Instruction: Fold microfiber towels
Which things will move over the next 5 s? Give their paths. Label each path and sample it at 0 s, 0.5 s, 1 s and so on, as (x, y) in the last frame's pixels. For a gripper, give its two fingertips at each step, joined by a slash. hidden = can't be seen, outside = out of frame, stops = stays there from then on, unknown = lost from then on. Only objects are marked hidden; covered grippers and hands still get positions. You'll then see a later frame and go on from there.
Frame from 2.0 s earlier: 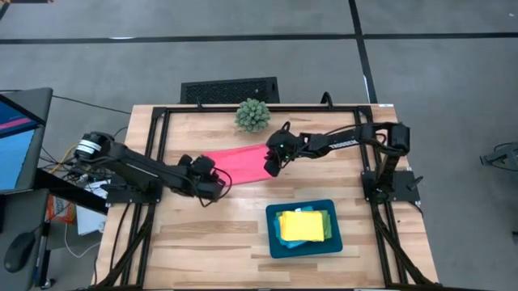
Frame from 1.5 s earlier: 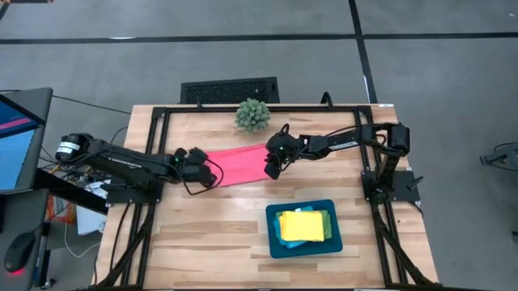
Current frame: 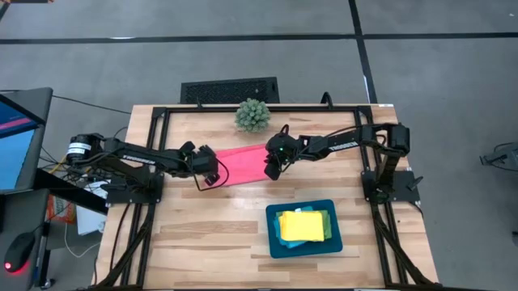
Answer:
robot's right gripper: (265, 161)/(267, 156) (265, 161)/(267, 156) (265, 161)/(267, 156) (265, 161)/(267, 156) (265, 161)/(267, 156) (265, 161)/(267, 156) (271, 155)/(274, 150) (271, 154)/(275, 149) (268, 151)/(272, 146) stops

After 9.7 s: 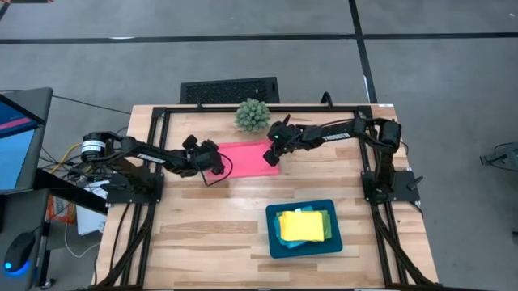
robot's left gripper: (213, 148)/(213, 148) (213, 143)/(213, 143) (217, 145)/(217, 145) (217, 145)/(217, 145) (217, 145)/(217, 145) (217, 143)/(219, 145) (231, 157)/(233, 161) (222, 157)/(222, 157) (224, 169)/(224, 169) (220, 172)/(220, 172) (233, 171)/(233, 171)
robot's right gripper: (271, 148)/(273, 146) (271, 148)/(273, 146) (272, 147)/(274, 144) (276, 142)/(281, 136) (266, 149)/(270, 142) (272, 146)/(276, 141) (272, 146)/(276, 141) (265, 151)/(269, 146) (272, 165)/(275, 159) (276, 156)/(280, 150) (279, 159)/(286, 151)

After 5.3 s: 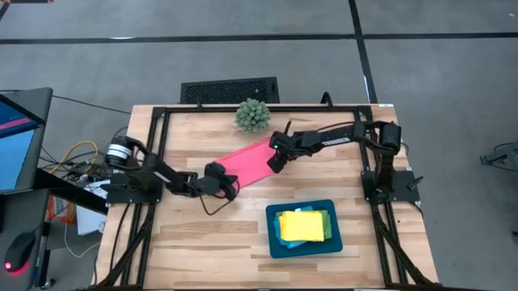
robot's left gripper: (238, 177)/(238, 177) (240, 178)/(240, 178) (241, 178)/(241, 178) (244, 178)/(244, 178) (246, 181)/(246, 181) (247, 182)/(247, 182) (248, 184)/(248, 184) (250, 187)/(250, 187) (241, 177)/(241, 177) (239, 171)/(240, 176) (238, 165)/(238, 171)
robot's right gripper: (278, 161)/(284, 155) (280, 159)/(281, 158) (271, 159)/(271, 159) (261, 161)/(261, 160) (253, 169)/(254, 169) (250, 171)/(253, 168) (252, 170)/(258, 161) (255, 174)/(260, 166) (251, 177)/(255, 169) (258, 177)/(262, 168) (260, 178)/(263, 169)

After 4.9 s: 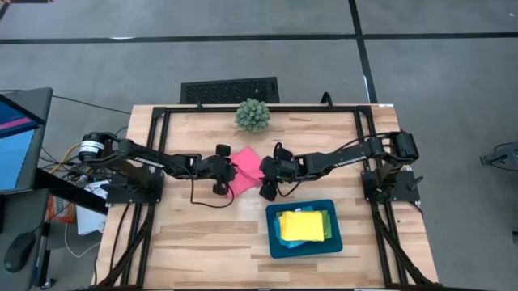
robot's left gripper: (239, 166)/(238, 172) (239, 161)/(238, 167) (239, 164)/(238, 169) (239, 159)/(238, 164) (239, 159)/(238, 164) (241, 158)/(240, 161) (244, 153)/(244, 153) (240, 157)/(240, 157) (240, 155)/(240, 157) (237, 153)/(236, 159) (246, 155)/(246, 162)

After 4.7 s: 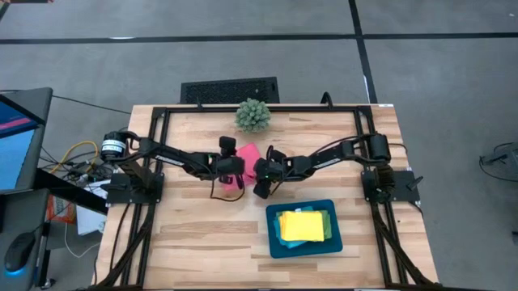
pink microfiber towel: (240, 167) (239, 167) (239, 167) (239, 167) (239, 167) (239, 167) (239, 167) (236, 171) (231, 176) (229, 179) (227, 180)
robot's left gripper: (237, 151)/(236, 157) (244, 152)/(245, 159) (243, 149)/(244, 156) (229, 148)/(234, 153) (218, 179)/(225, 179) (223, 181)/(231, 180) (225, 181)/(226, 180) (225, 187)/(225, 187) (222, 186)/(222, 186) (218, 189)/(218, 189) (216, 188)/(216, 188)
robot's right gripper: (256, 178)/(260, 170) (252, 177)/(256, 169) (250, 180)/(254, 172) (249, 173)/(253, 165) (258, 176)/(262, 167) (259, 176)/(263, 168) (260, 177)/(264, 168) (249, 183)/(253, 175) (241, 184)/(244, 175) (238, 191)/(241, 183) (232, 188)/(235, 180)

